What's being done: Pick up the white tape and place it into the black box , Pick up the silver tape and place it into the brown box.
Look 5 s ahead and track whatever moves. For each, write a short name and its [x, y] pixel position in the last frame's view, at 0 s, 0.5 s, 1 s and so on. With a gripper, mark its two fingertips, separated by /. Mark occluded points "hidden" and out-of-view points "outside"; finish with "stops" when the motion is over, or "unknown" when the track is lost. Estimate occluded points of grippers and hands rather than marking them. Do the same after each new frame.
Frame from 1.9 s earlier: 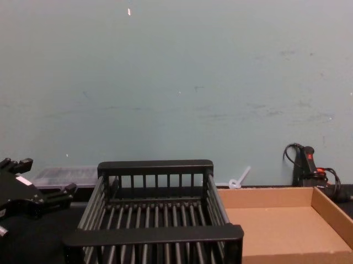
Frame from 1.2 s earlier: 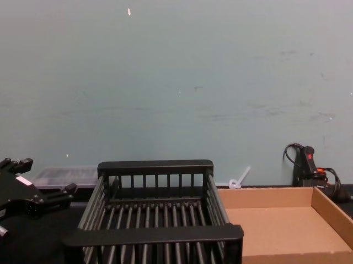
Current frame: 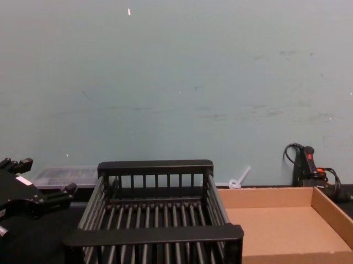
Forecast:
white tape roll: hidden hidden hidden hidden [352, 263] [326, 235] [293, 216] [262, 201] [232, 192] [203, 188] [186, 188]
right gripper: outside outside outside outside outside [336, 218]/[340, 215] [301, 197]/[306, 193] [269, 184]/[274, 180] [240, 175]/[245, 171] [212, 171]/[216, 167] [195, 168]/[200, 164]

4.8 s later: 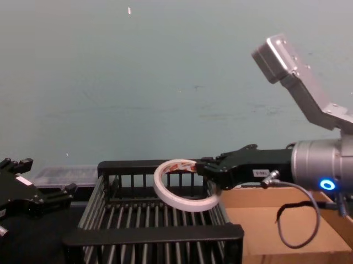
white tape roll: [188, 185] [184, 192] [181, 198] [179, 226] [179, 240] stops
right gripper: [196, 168]/[201, 164] [193, 169]/[199, 164] [189, 169]/[196, 163] [182, 172]/[200, 159] [177, 175]/[205, 156] [185, 168]/[216, 148] [210, 173]/[242, 153] [249, 207]/[280, 183] [291, 237]/[319, 219] outside outside

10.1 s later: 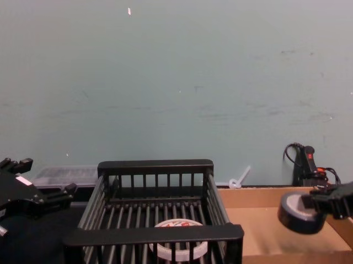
silver tape roll: [302, 213] [304, 207] [304, 207] [339, 231] stops
right gripper: [302, 201]/[311, 196] [306, 197]/[314, 192] [306, 197]/[314, 191] [299, 199]/[317, 190] [292, 203]/[324, 187] [299, 189]/[335, 173] [305, 175]/[345, 160] [320, 169]/[352, 155] [327, 196]/[352, 178] stops

